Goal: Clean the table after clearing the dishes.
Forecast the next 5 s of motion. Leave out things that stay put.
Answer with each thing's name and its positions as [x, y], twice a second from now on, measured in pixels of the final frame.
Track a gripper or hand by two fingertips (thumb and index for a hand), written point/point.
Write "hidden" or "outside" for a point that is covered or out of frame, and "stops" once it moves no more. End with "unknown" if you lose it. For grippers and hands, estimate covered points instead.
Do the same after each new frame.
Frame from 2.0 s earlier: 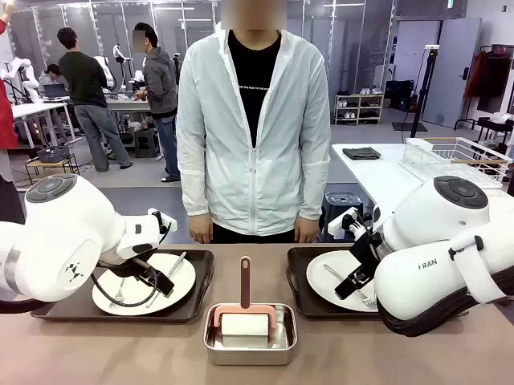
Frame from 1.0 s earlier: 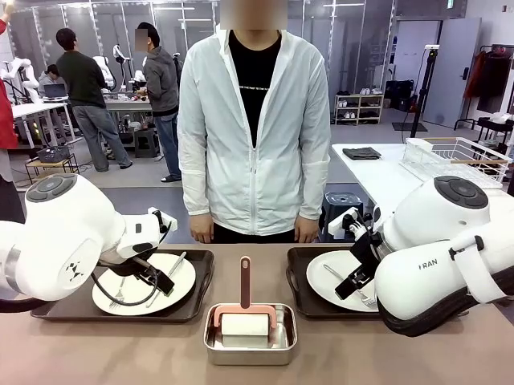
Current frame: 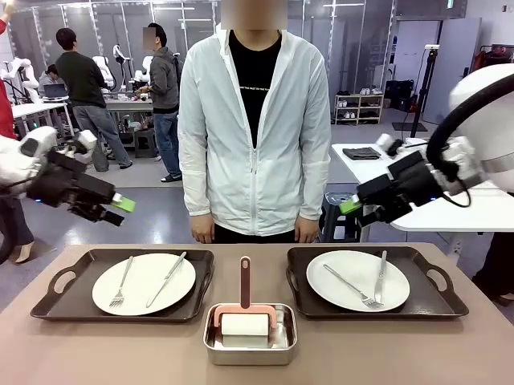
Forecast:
dark brown tray: [373, 282] [373, 282] [373, 282] [373, 282] [373, 282] [373, 282] [373, 282] [368, 279] [367, 278] [377, 232] [403, 176]
white plate: [357, 280] [357, 280] [357, 280] [357, 280] [357, 280] [357, 280] [357, 280] [352, 277] [352, 276] [371, 231] [400, 175]
silver fork: [353, 287] [353, 287] [353, 287] [353, 287] [353, 287] [353, 287] [353, 287] [350, 283] [349, 282] [368, 235] [400, 172]
silver knife: [380, 278] [380, 278] [380, 278] [380, 278] [380, 278] [380, 278] [380, 278] [373, 273] [371, 272] [381, 226] [398, 170]
hand on the left: [213, 238]/[208, 244] [213, 238]/[208, 244] [214, 238]/[210, 244] [219, 238]/[214, 244] [235, 234]/[233, 241] [264, 233]/[264, 243] [286, 243]/[282, 256] [287, 253]/[281, 266] [285, 256]/[280, 269] [301, 226]/[302, 235] [364, 184]/[359, 190]
hand on the right: [296, 238]/[301, 243] [296, 238]/[301, 243] [297, 238]/[302, 243] [302, 238]/[307, 244] [342, 235]/[349, 241] [399, 235]/[411, 241] [408, 246]/[419, 251] [396, 243]/[408, 247] [393, 245]/[405, 246] [384, 205]/[394, 205] [376, 158]/[383, 157]
robot's left gripper: [131, 209]/[121, 220] [57, 212]/[54, 237] outside outside stops
robot's right gripper: [360, 224]/[343, 210] [418, 221]/[409, 194] outside outside outside outside outside outside outside outside outside

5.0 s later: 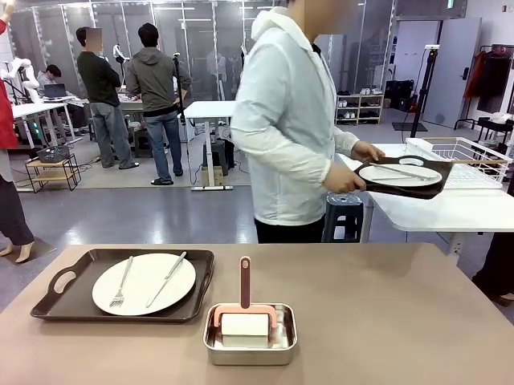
dark brown tray: [403, 176] [389, 173] stops
white plate: [400, 175] [390, 173] [386, 171] [384, 171] hidden [384, 172] stops
silver fork: [400, 172] [390, 170] hidden hidden hidden [379, 168] [379, 168] [379, 168] [379, 168] [379, 168] hidden
silver knife: [398, 170] [389, 168] hidden hidden hidden [381, 168] [381, 168] hidden hidden hidden hidden
hand on the left: [364, 184]/[359, 190] [375, 183]/[370, 188] [377, 181]/[372, 186] [377, 180]/[373, 185] [383, 177]/[378, 183] [384, 174]/[380, 179] [380, 172]/[379, 178] [363, 158]/[366, 163] [353, 147]/[357, 150] [355, 144]/[359, 148] [402, 136]/[406, 140]
hand on the right: [376, 158]/[383, 157] [360, 160]/[366, 156] outside outside outside outside outside outside outside outside outside
robot's right gripper: outside [441, 220]/[430, 213] [377, 262]/[367, 267] [368, 265]/[358, 274] [367, 267]/[358, 275] [315, 258]/[312, 271] [289, 249]/[291, 262] [268, 249]/[269, 263] [259, 260]/[258, 274] [251, 269]/[250, 283] [247, 276]/[245, 290]

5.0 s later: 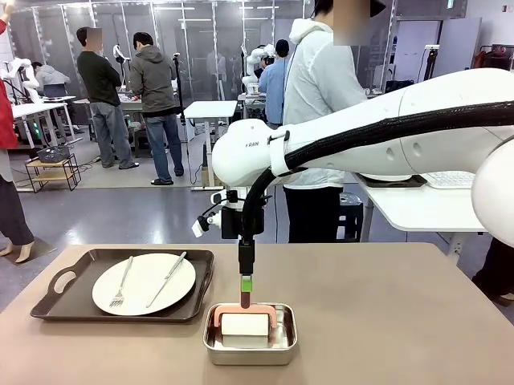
white plate: [384, 172] [384, 172] [384, 172] [384, 172] [384, 172] [384, 172] [384, 172] [385, 172] [385, 172] [385, 160] [390, 153]
pink lint roller: [245, 307] [245, 308] [245, 301] [245, 294] [270, 276] [315, 260] [336, 265] [336, 264] [336, 263] [328, 284] [327, 287]
dark gray cloth: hidden hidden hidden hidden hidden hidden [364, 144] [373, 147] [381, 149] [386, 148] [396, 147]
hand on the left: [402, 136]/[406, 140] [414, 132]/[419, 135] [389, 137]/[394, 140] [365, 142]/[370, 146] [358, 143]/[363, 147] [379, 136]/[384, 140] [408, 139]/[411, 143] [398, 156]/[397, 162] [388, 174]/[382, 180] [381, 156]/[376, 162] [389, 148]/[384, 156]
hand on the right: outside outside outside outside outside outside outside outside [372, 145]/[378, 144] [375, 147]/[381, 146] [385, 145]/[393, 144]
robot's right gripper: [247, 276]/[245, 290] [247, 284]/[245, 292] [246, 287]/[246, 288] [245, 283]/[245, 284] [263, 237]/[260, 240] [331, 242]/[324, 242] [354, 253]/[347, 251] [352, 252]/[345, 249] [356, 257]/[351, 251] [346, 278]/[341, 272] [344, 283]/[339, 277]

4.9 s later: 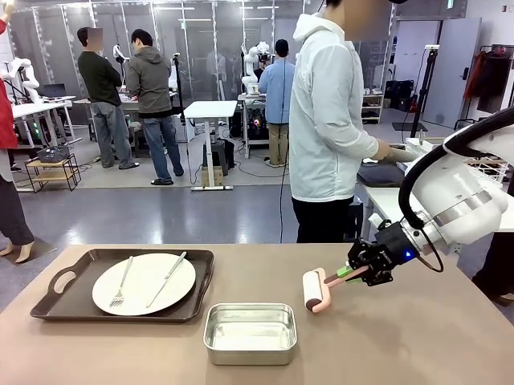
white plate: [391, 154] [388, 149] [389, 148] [413, 141] [453, 130] hidden hidden hidden hidden hidden hidden
pink lint roller: [327, 286] [328, 290] [357, 289] [386, 289] [415, 288] [441, 289] [453, 287] [455, 273] [459, 269] stops
dark gray cloth: [394, 148] [407, 143] [402, 142] [391, 142] [377, 142] [366, 144] [362, 148] [362, 152] stops
hand on the left: [390, 149]/[385, 157] [386, 145]/[381, 152] [388, 145]/[383, 152] [414, 137]/[410, 145] [457, 123]/[454, 132] [483, 116]/[483, 125] [474, 131]/[476, 138] [443, 156]/[446, 163] [387, 177]/[384, 183] [347, 192]/[341, 198] [336, 196]/[329, 201]
hand on the right: [383, 146]/[391, 145] [394, 143]/[401, 137] [390, 142]/[397, 136] outside outside outside outside outside outside outside outside
robot's right gripper: [344, 281]/[339, 275] [346, 285]/[342, 279] [373, 283]/[368, 277] [409, 279]/[402, 274] [436, 274]/[427, 271] [454, 273]/[444, 272] [464, 274]/[454, 274] [467, 255]/[456, 256] [474, 246]/[463, 247] stops

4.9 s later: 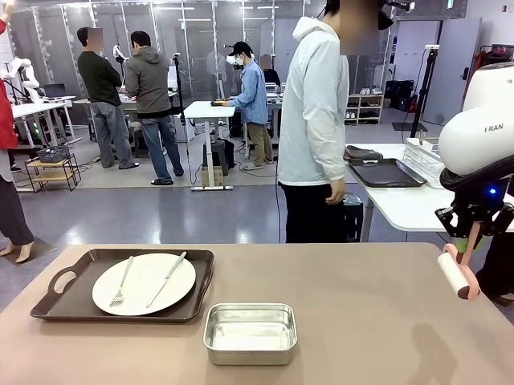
pink lint roller: [462, 266] [462, 266] [414, 232] [271, 220] [244, 269] [257, 261] [253, 270] [250, 286] [250, 299] [250, 306] [250, 306]
hand on the left: [335, 197]/[328, 203] [341, 190]/[335, 196] [331, 199]/[323, 204] [219, 222]/[215, 229] [214, 226]/[212, 233] [239, 236]/[236, 241] [240, 237]/[237, 244] [230, 240]/[226, 246] [213, 239]/[209, 246] [204, 239]/[199, 245] [207, 239]/[202, 245]
hand on the right: outside outside [337, 162]/[333, 167] [317, 197]/[312, 204] [307, 216]/[308, 223] [328, 237]/[333, 243] [332, 240]/[337, 245] [319, 240]/[324, 245] [304, 240]/[309, 245] [295, 240]/[300, 245] [296, 240]/[302, 245]
robot's right gripper: [474, 249]/[462, 249] [474, 249]/[462, 249] [424, 215]/[415, 217] [278, 203]/[273, 208] [246, 248]/[244, 253] [259, 241]/[258, 246] [254, 250]/[253, 255] [251, 265]/[250, 270] [250, 280]/[249, 286] [251, 288]/[250, 294] [251, 272]/[248, 293]

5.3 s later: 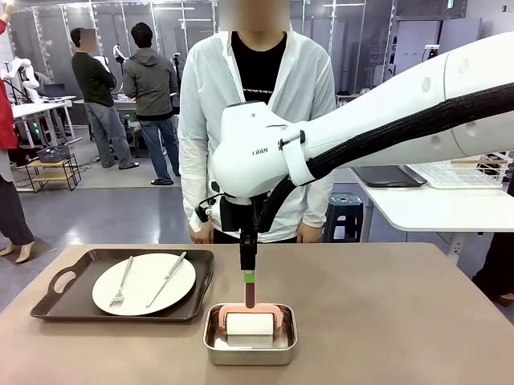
hand on the left: [211, 240]/[206, 245] [213, 240]/[208, 245] [213, 240]/[208, 245] [212, 240]/[207, 245] [211, 239]/[206, 245] [211, 239]/[206, 245] [212, 239]/[207, 245] [212, 240]/[207, 246] [210, 241]/[205, 246] [204, 240]/[199, 246] [175, 237]/[169, 243]
hand on the right: [298, 240]/[304, 245] [300, 240]/[305, 245] [299, 240]/[305, 245] [299, 240]/[304, 245] [298, 240]/[304, 245] [298, 240]/[304, 245] [298, 240]/[304, 245] [298, 240]/[303, 245] [296, 240]/[302, 245] [292, 239]/[297, 244] [280, 234]/[278, 242]
robot's right gripper: [251, 260]/[247, 281] [252, 254]/[249, 278] [252, 253]/[248, 277] [252, 253]/[248, 276] [251, 248]/[247, 271] [256, 218]/[240, 226] [317, 199]/[305, 176] [390, 206]/[386, 174] [499, 202]/[502, 163] outside outside

